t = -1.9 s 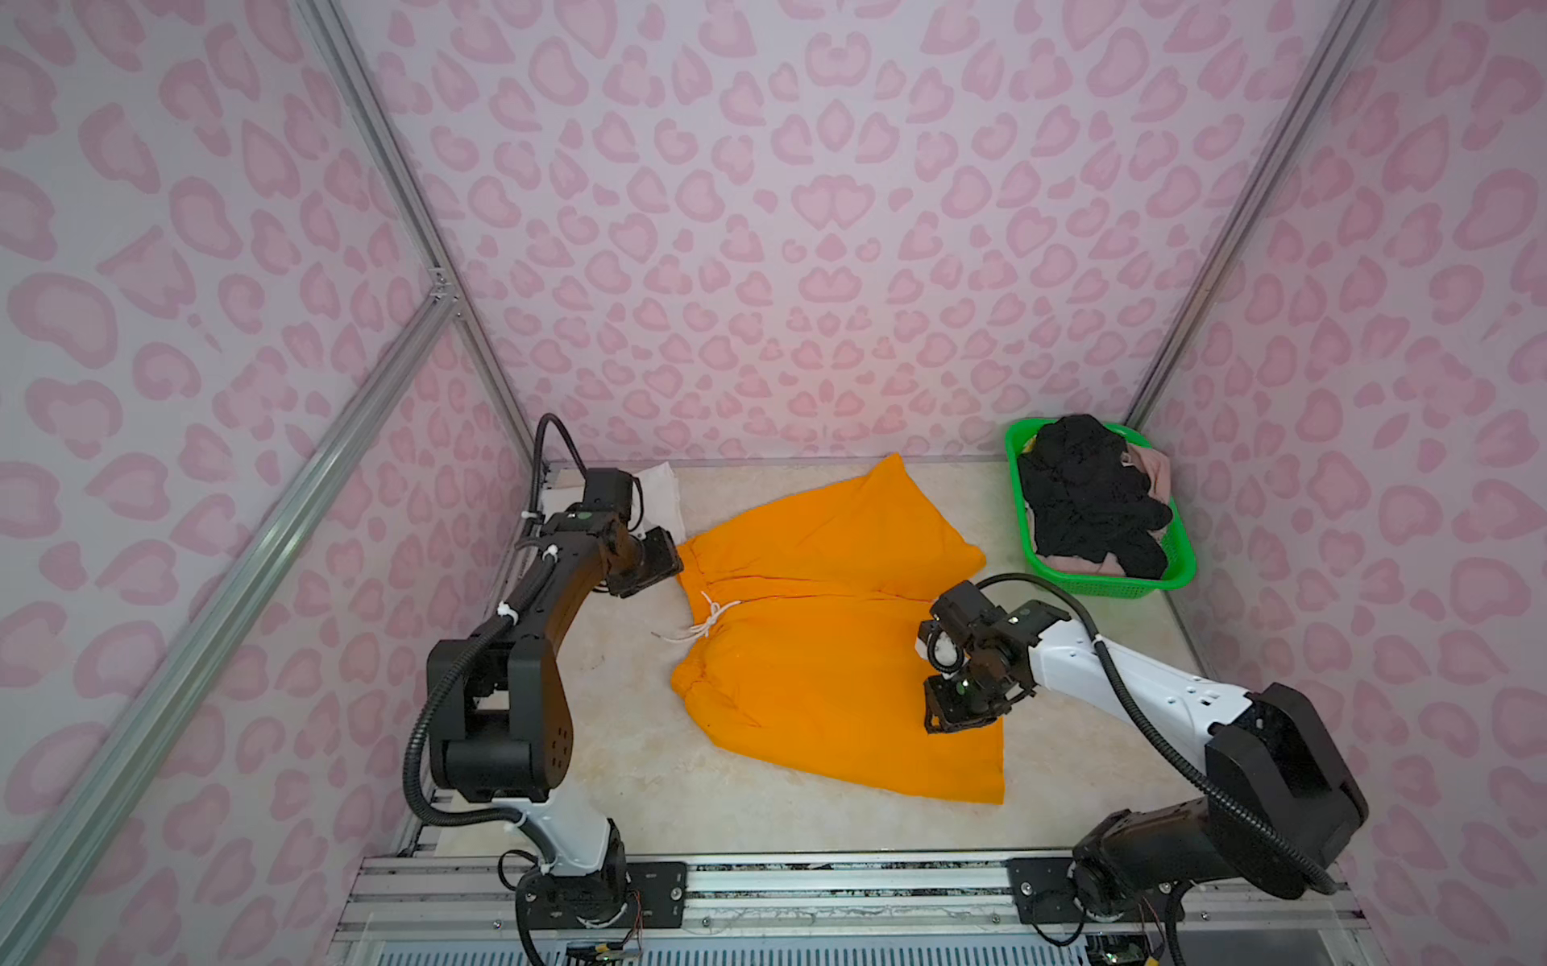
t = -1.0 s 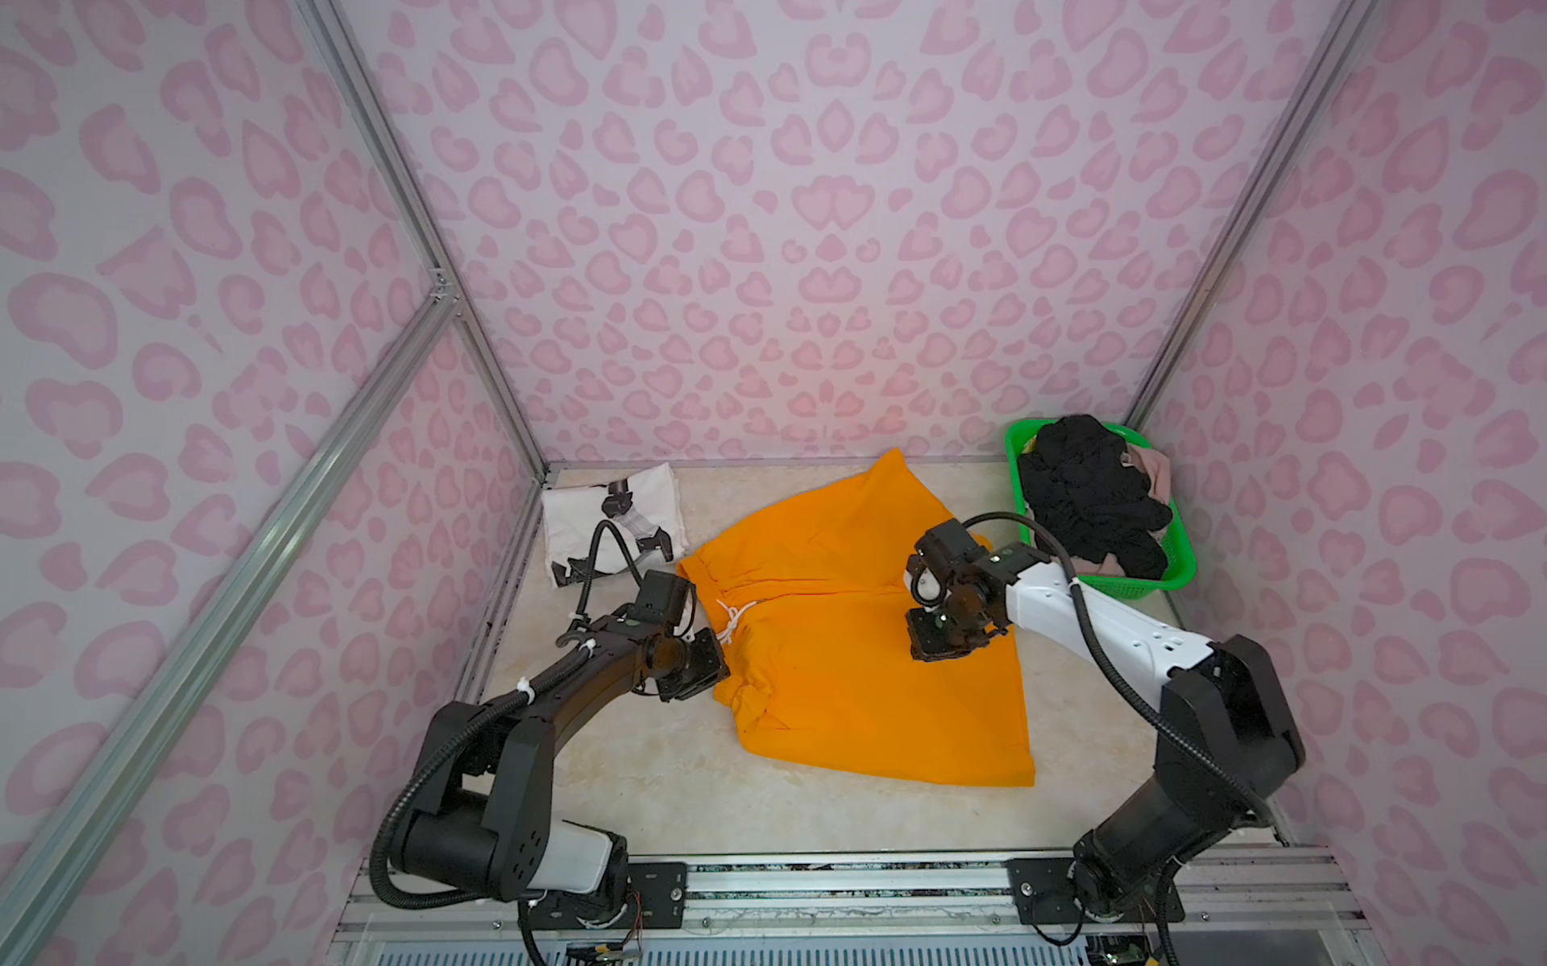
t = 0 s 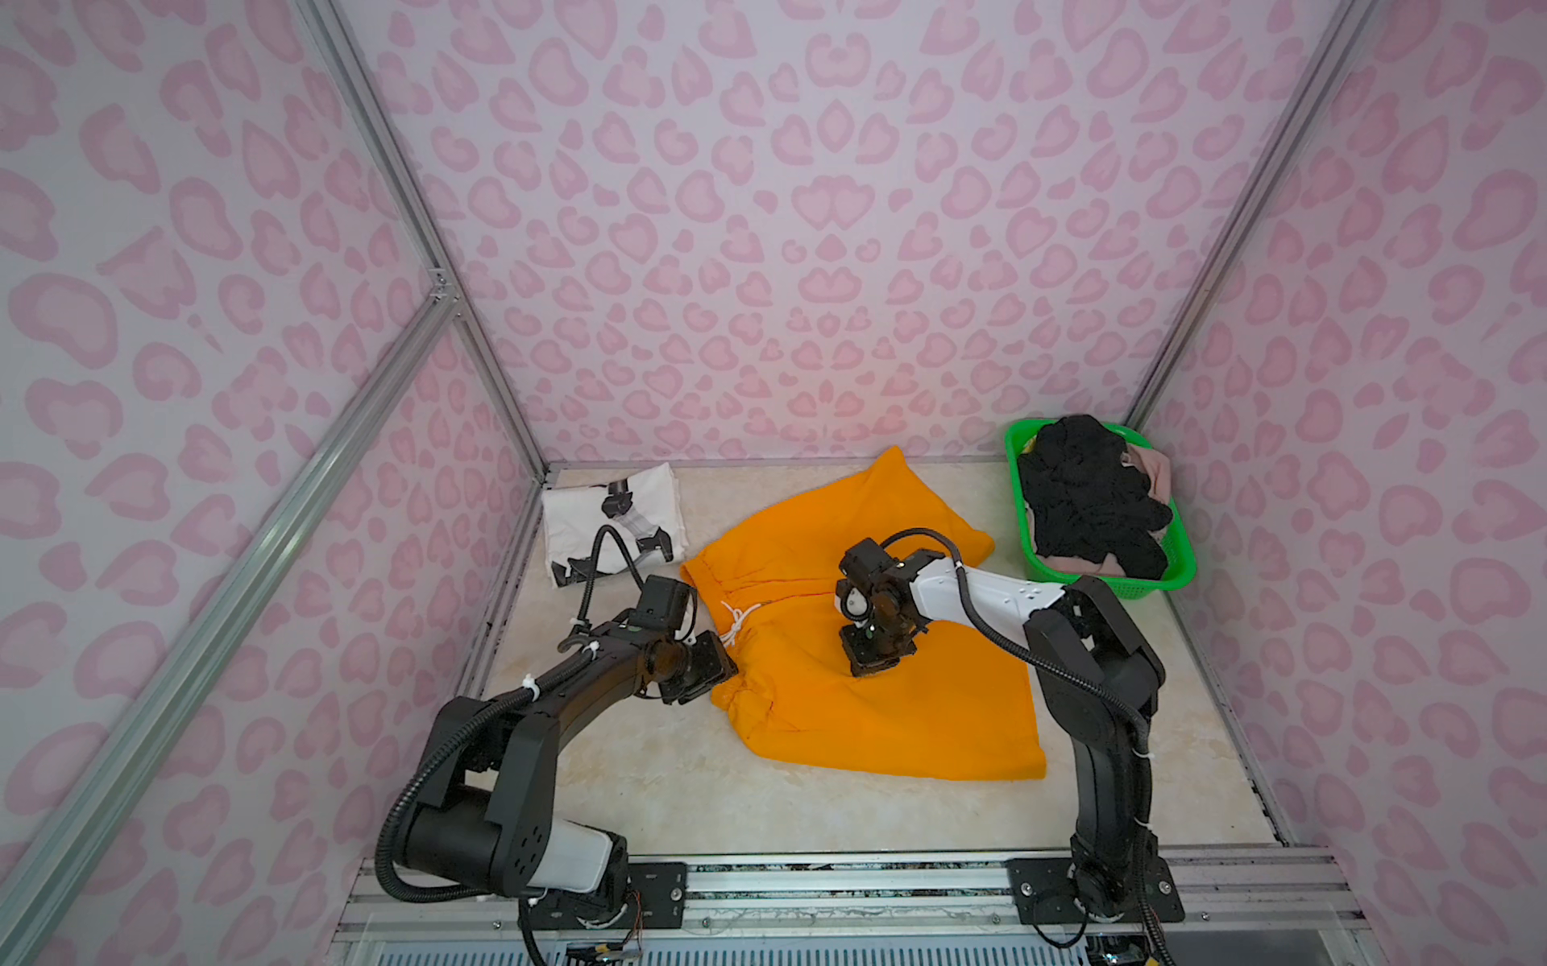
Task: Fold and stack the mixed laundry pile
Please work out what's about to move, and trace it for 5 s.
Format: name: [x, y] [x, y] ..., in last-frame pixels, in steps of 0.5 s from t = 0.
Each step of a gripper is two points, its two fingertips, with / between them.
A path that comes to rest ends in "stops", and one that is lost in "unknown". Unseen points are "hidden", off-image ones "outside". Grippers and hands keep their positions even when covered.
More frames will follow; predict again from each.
orange drawstring shorts: [865, 630] [871, 630] [878, 634] [884, 637] [883, 645] [882, 650] [883, 649] [892, 644] [894, 643] [890, 642] [874, 658]
robot's left gripper: [715, 684]/[737, 670] [737, 662]/[738, 661] [742, 649]/[743, 648] [739, 638]/[740, 638] [768, 666]/[772, 665] [732, 715]/[757, 704] [706, 716]/[716, 711] [749, 689]/[770, 678] [766, 683]/[782, 674] [745, 684]/[747, 683] [703, 704]/[707, 702]
robot's right gripper: [854, 674]/[859, 672] [855, 674]/[861, 672] [857, 668]/[861, 666] [802, 660]/[807, 658] [801, 710]/[805, 708] [824, 701]/[827, 700] [826, 700]/[829, 699] [826, 699]/[829, 698] [826, 699]/[829, 698] [833, 695]/[835, 693] [834, 688]/[839, 684]

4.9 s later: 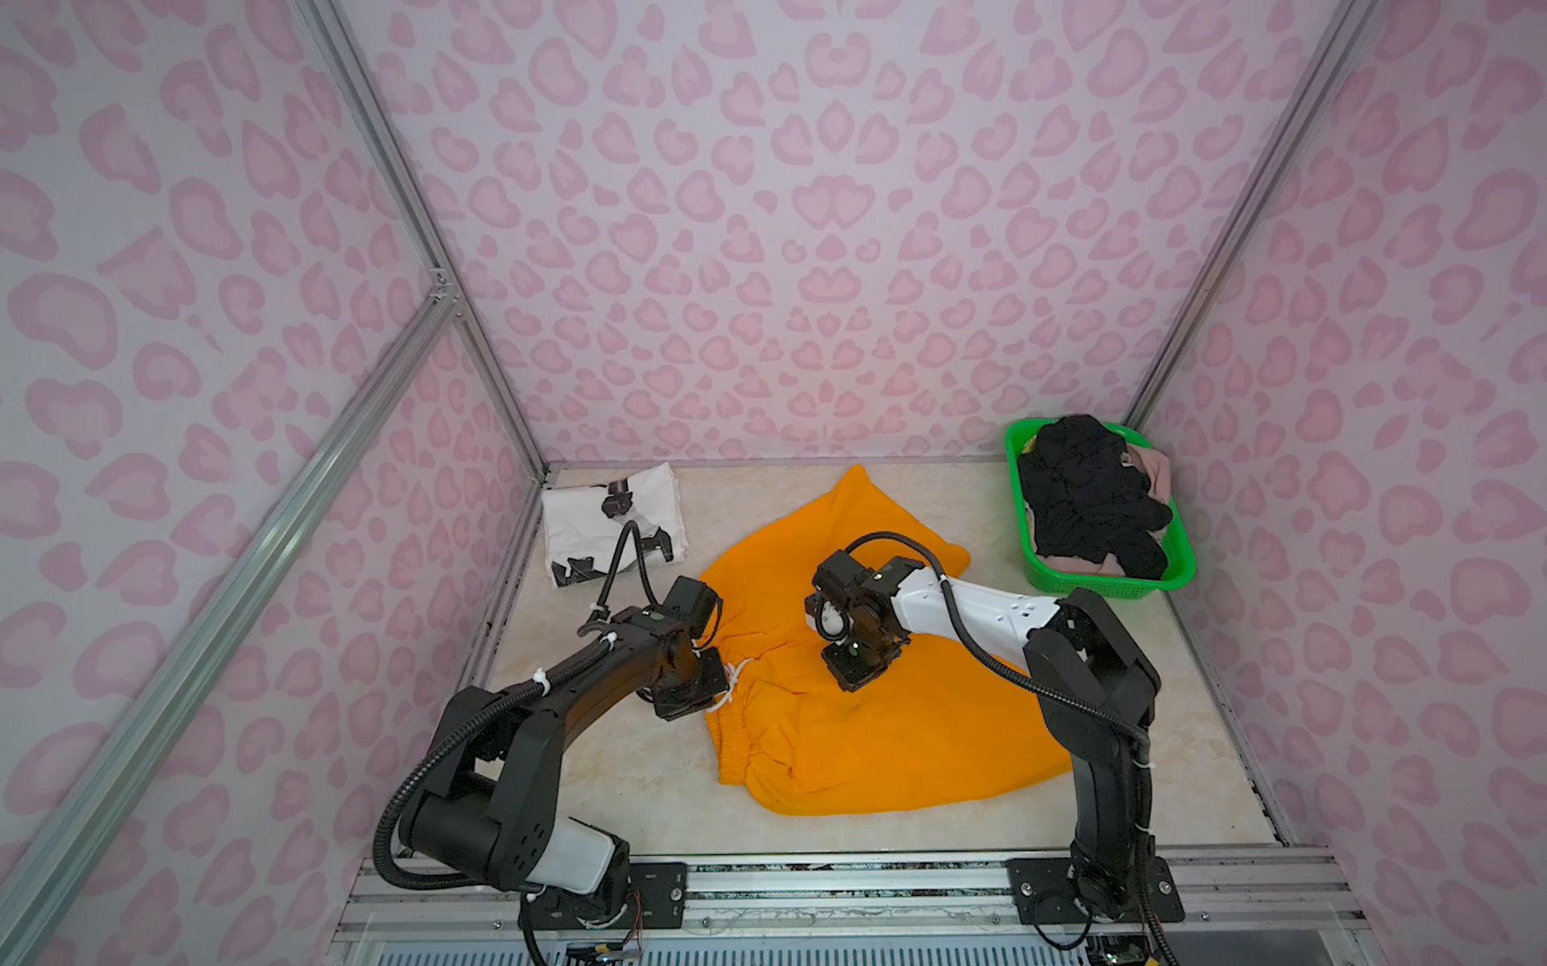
orange drawstring shorts: [875, 657] [870, 662] [865, 667] [897, 671] [863, 657] [846, 633] stops
robot's left gripper: [708, 703]/[710, 702] [669, 669]/[688, 662] [731, 657]/[738, 655] [789, 609]/[794, 609] [743, 599]/[747, 597] [713, 588]/[727, 582] [679, 633]/[707, 619] [666, 717]/[697, 698] [674, 728]/[697, 713] [683, 724]/[694, 716] [661, 718]/[696, 696]
robot's right gripper: [841, 687]/[847, 683] [879, 671]/[883, 670] [934, 692]/[938, 691] [931, 727]/[935, 727] [928, 688]/[931, 688] [917, 639]/[922, 638] [967, 688]/[994, 686] [987, 753]/[1027, 760] [984, 766]/[1018, 778] stops

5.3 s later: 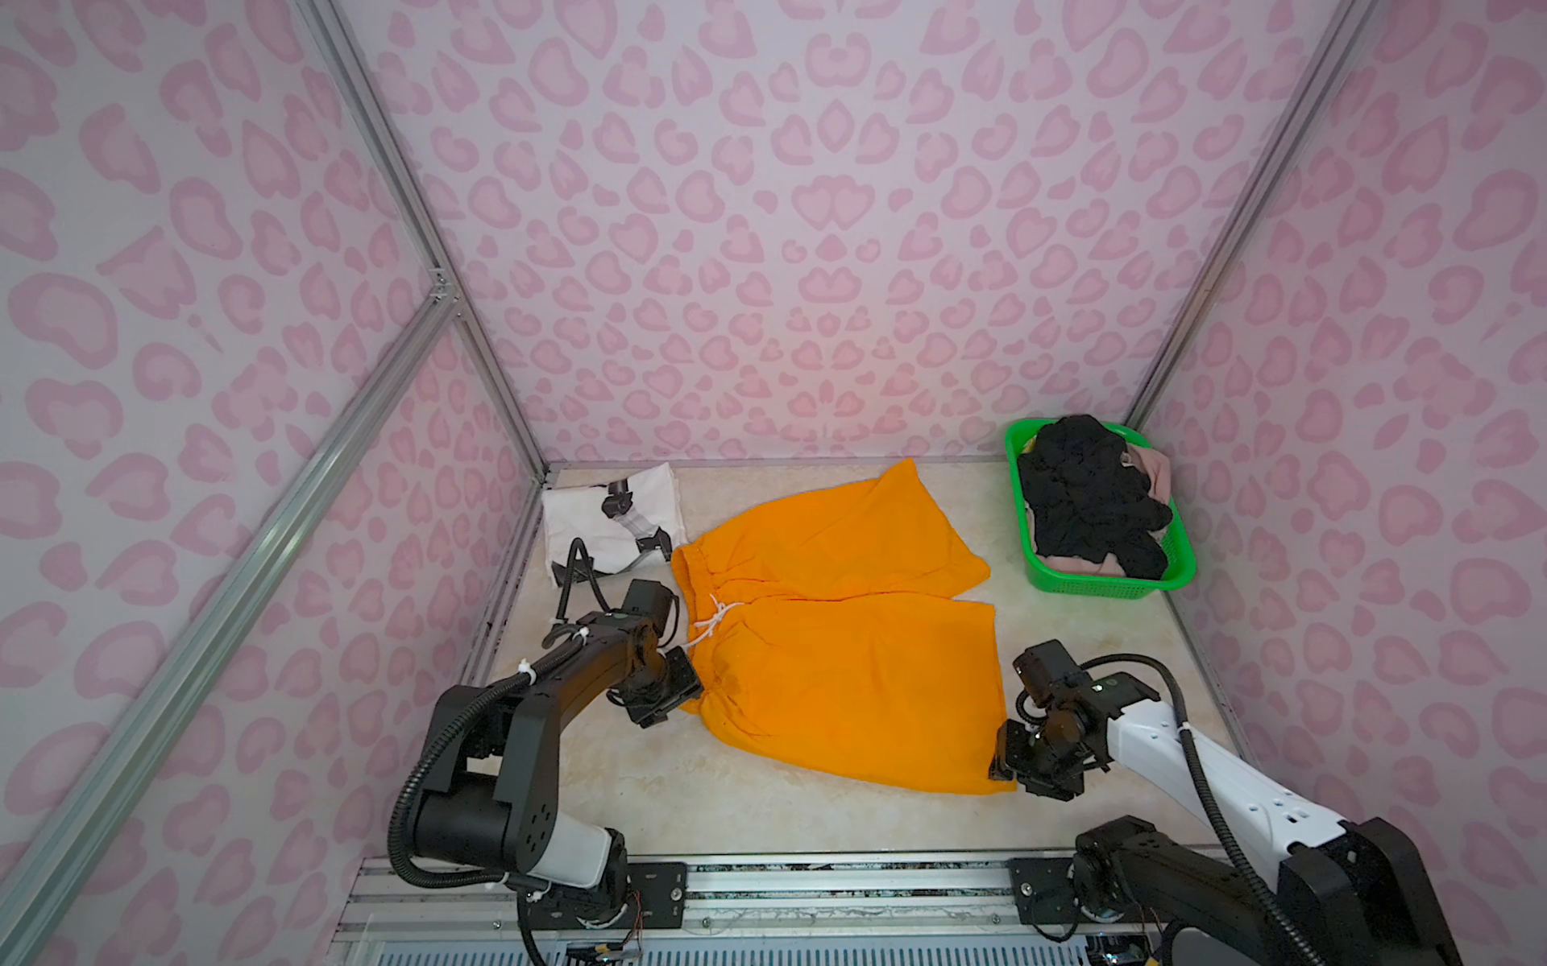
orange drawstring shorts: [844, 633] [844, 633] [838, 631] [846, 631] [880, 671] [876, 657] [861, 619] [850, 610] [845, 608] [841, 607] [853, 634]
robot's left gripper: [668, 716]/[698, 696] [685, 708]/[692, 703] [675, 714]/[678, 712] [689, 729]/[692, 728] [743, 793]/[747, 792] [738, 735]/[741, 734] [718, 721]/[721, 719] [732, 689]/[735, 687] [727, 673]/[730, 671] [710, 652]/[712, 650] [708, 706]/[711, 704]
robot's right gripper: [991, 775]/[1025, 787] [999, 781]/[1010, 786] [1007, 760]/[1007, 760] [1055, 695]/[1055, 695] [1114, 642]/[1114, 642] [1038, 551]/[1038, 551] [946, 475]/[947, 475] [878, 481]/[878, 481] [855, 501]/[877, 501] [898, 538]/[918, 536] [927, 623]/[947, 623]

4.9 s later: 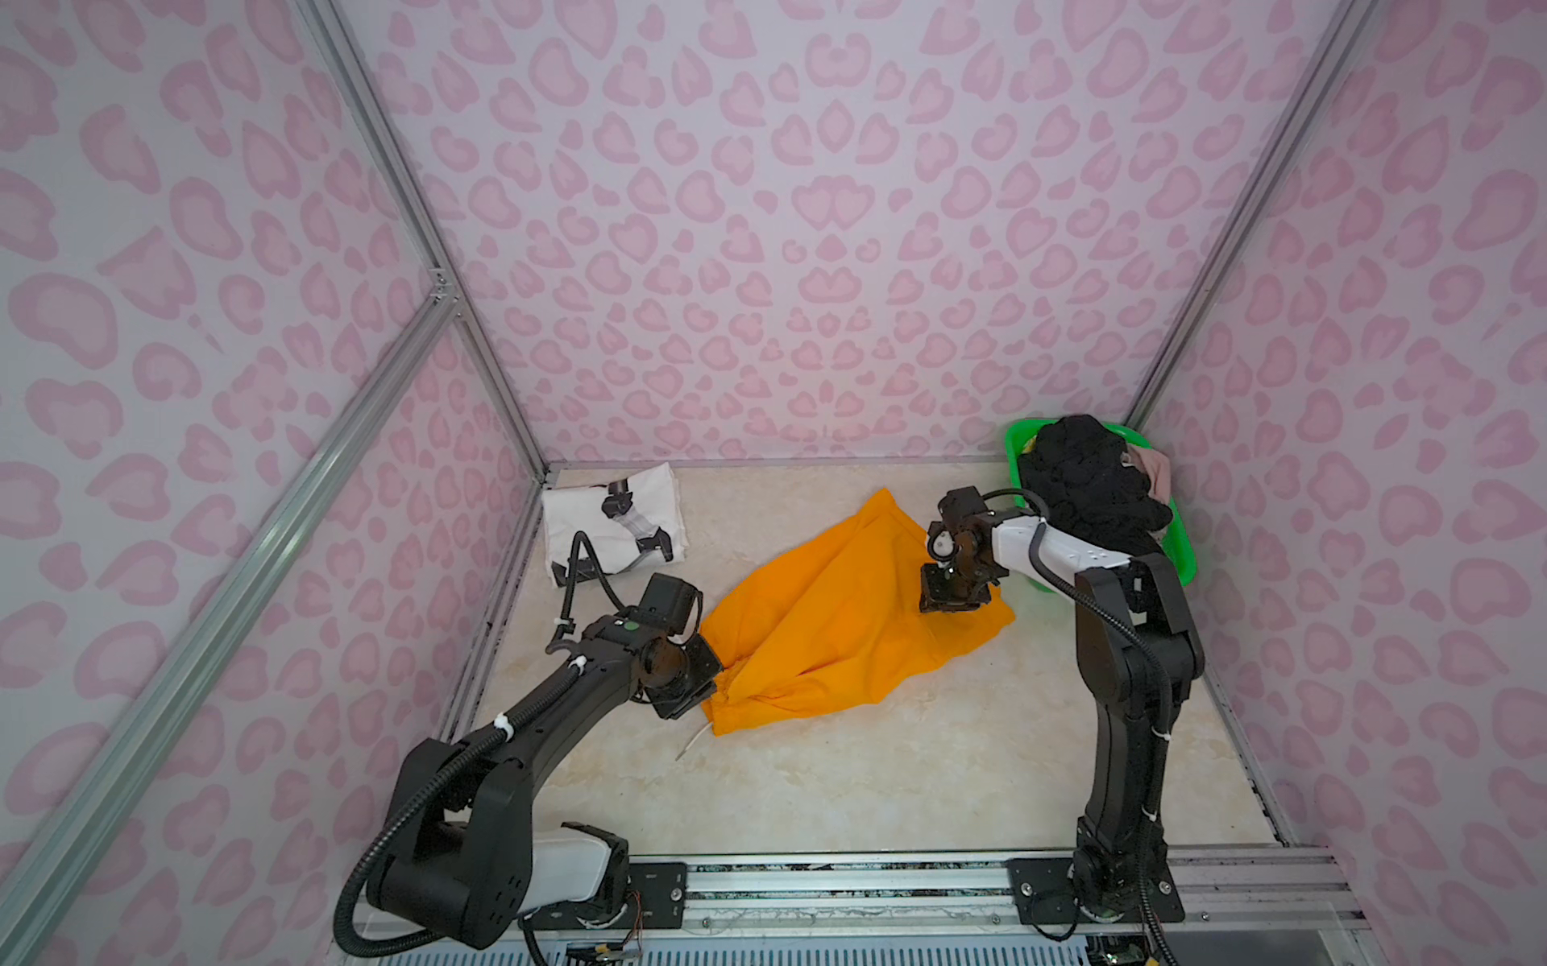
orange drawstring shorts: [848, 621] [870, 688] [870, 662] [870, 652] [870, 652] [877, 662] [893, 687] [904, 701] stops
robot's left gripper: [711, 691]/[714, 688] [705, 742]/[708, 740] [692, 666]/[706, 654] [664, 620]/[706, 605] [665, 636]/[708, 642] [693, 647]/[711, 651] [710, 685]/[720, 685] [705, 684]/[745, 682] [695, 684]/[735, 694] [701, 678]/[727, 696] [719, 698]/[723, 701]
robot's right gripper: [922, 609]/[941, 609] [960, 677]/[982, 678] [955, 667]/[975, 668] [945, 630]/[968, 629] [933, 577]/[960, 576] [932, 581]/[953, 580] [948, 612]/[964, 611] [957, 614]/[981, 612] [958, 614]/[981, 612] [960, 615]/[980, 614] [971, 608]/[975, 608]

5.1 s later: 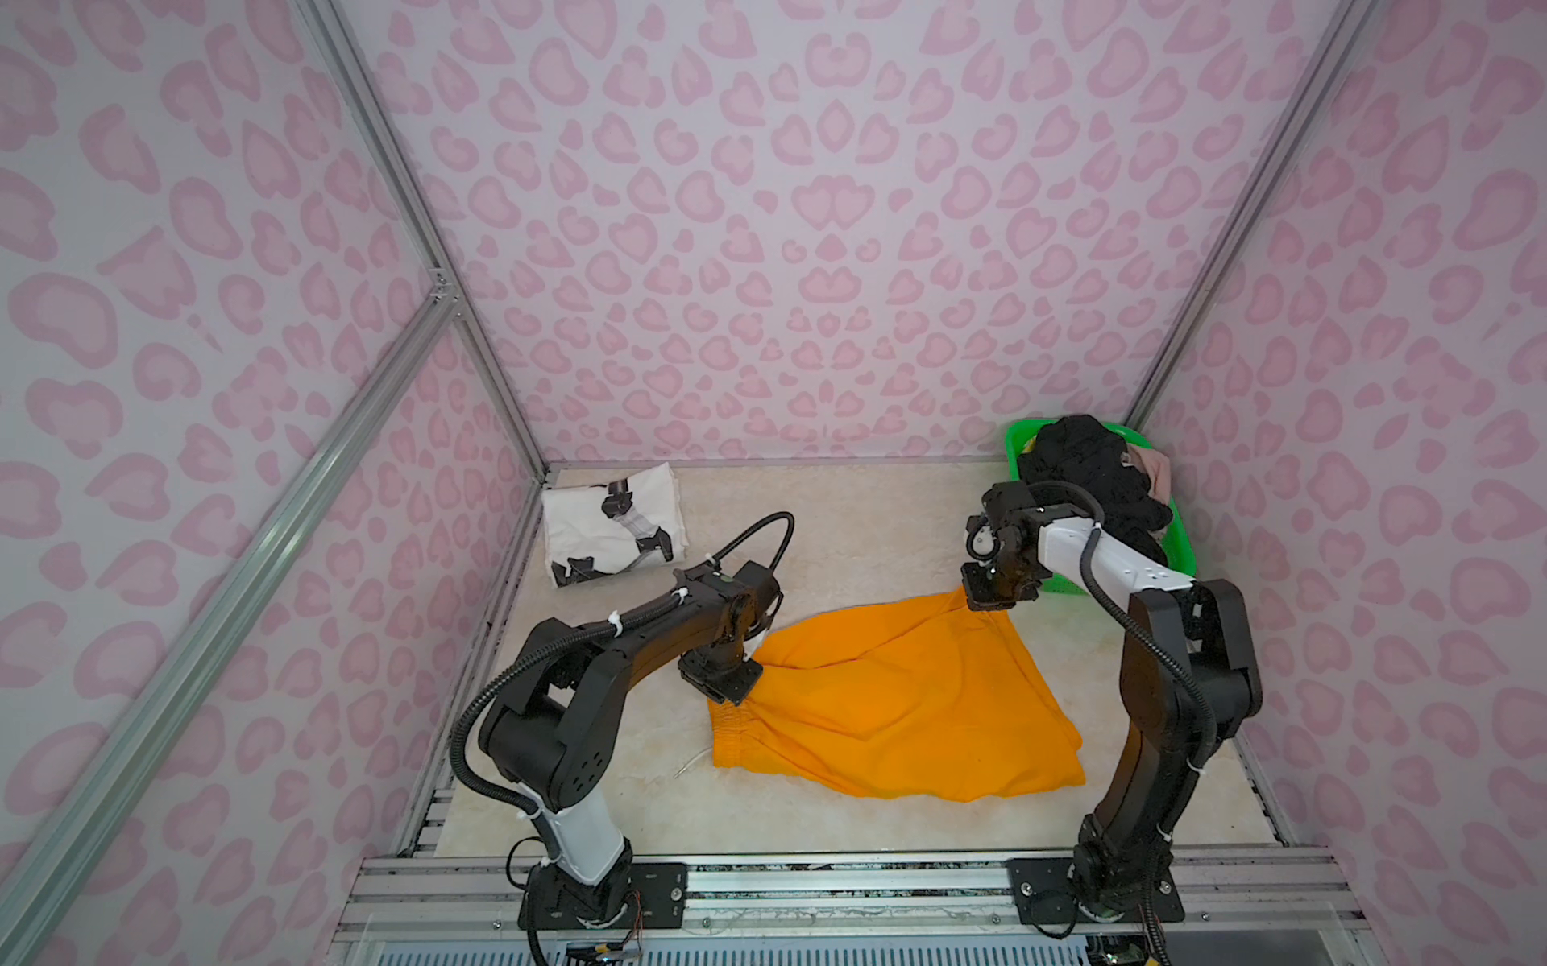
orange drawstring shorts: [906, 703] [902, 680] [896, 641] [889, 624] [887, 625] [881, 627] [873, 651] [873, 667] [875, 667] [876, 664] [882, 653]
robot's left gripper: [719, 697]/[722, 699] [720, 666]/[723, 667] [709, 635]/[712, 636] [683, 590]/[720, 590] [722, 613]/[756, 611] [743, 613]/[772, 606] [728, 687]/[762, 673] [684, 679]/[727, 659] [674, 732]/[719, 705] [686, 727]/[726, 706] [712, 696]/[733, 684]
robot's right gripper: [976, 606]/[976, 606] [997, 570]/[998, 570] [990, 540]/[991, 540] [980, 526]/[1001, 526] [924, 600]/[944, 597] [915, 665]/[935, 663] [938, 687]/[959, 685] [898, 655]/[918, 648] [833, 649]/[848, 643] [805, 660]/[816, 655] [800, 661]/[810, 656]

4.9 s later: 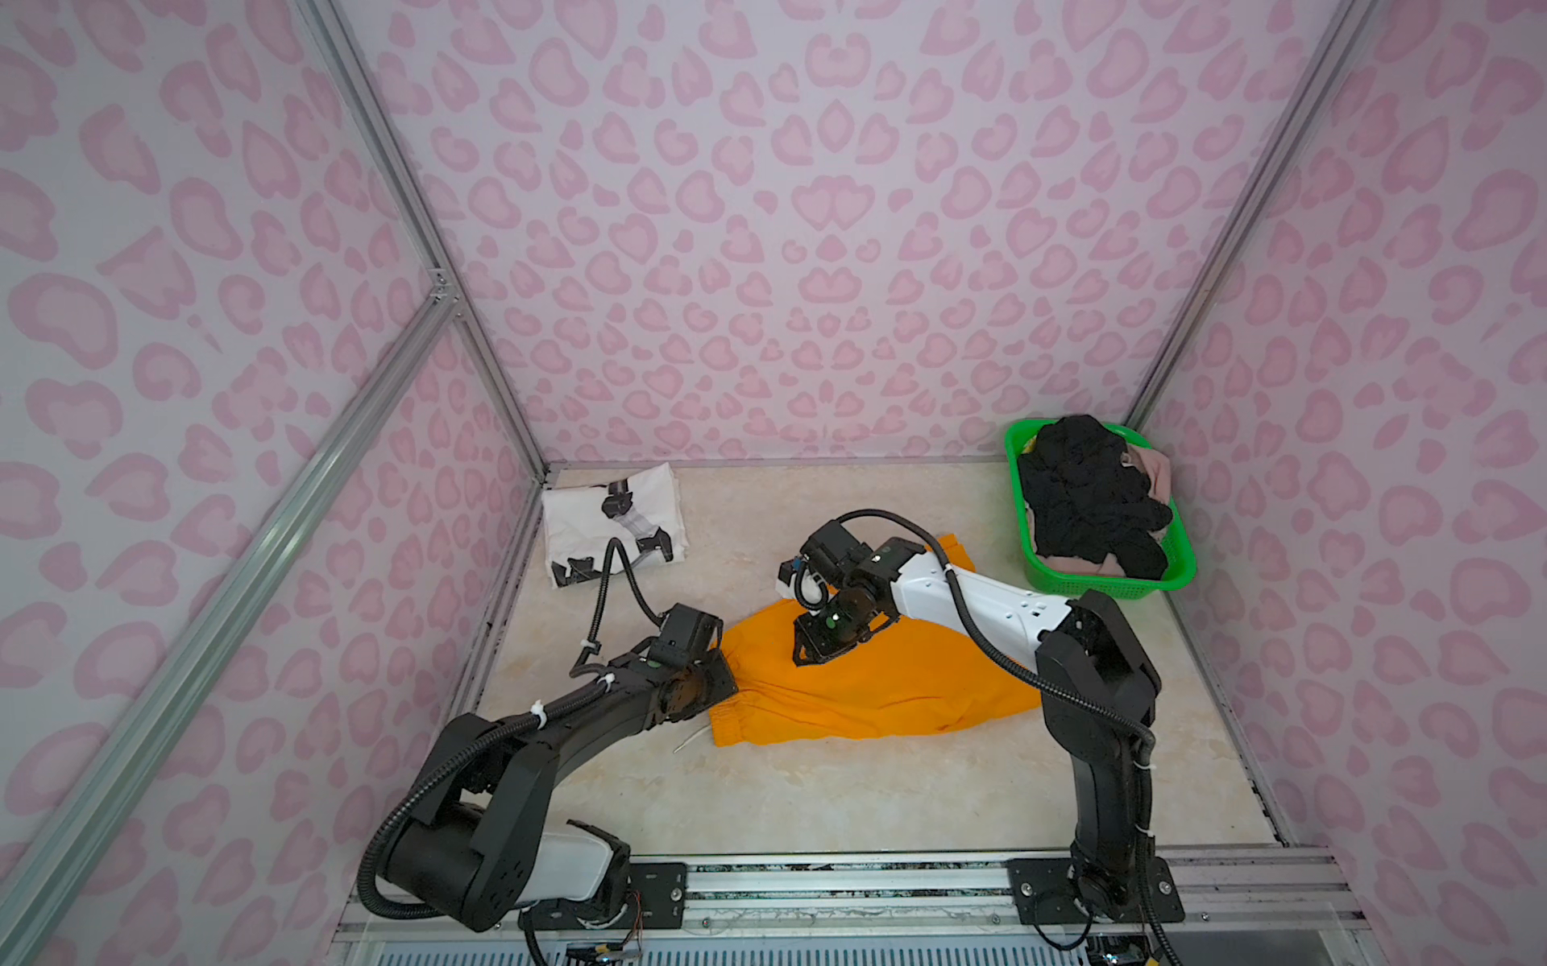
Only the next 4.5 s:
orange drawstring shorts: [880, 654] [890, 650] [871, 663] [853, 667] [829, 676] stops
robot's left gripper: [706, 703]/[731, 689] [714, 690]/[723, 685] [695, 684]/[699, 683] [686, 676]/[690, 675] [674, 631]/[679, 631] [703, 621]/[707, 621] [709, 618]/[713, 619] [755, 609]/[759, 609] [807, 623]/[832, 625] [775, 614]/[823, 604]
robot's right gripper: [796, 661]/[806, 656] [858, 666]/[866, 664] [878, 669]/[885, 666] [851, 665]/[858, 662] [804, 685]/[808, 683] [755, 676]/[757, 676] [874, 638]/[878, 637] [884, 679]/[888, 678] [877, 685]/[881, 685] [904, 647]/[916, 646]

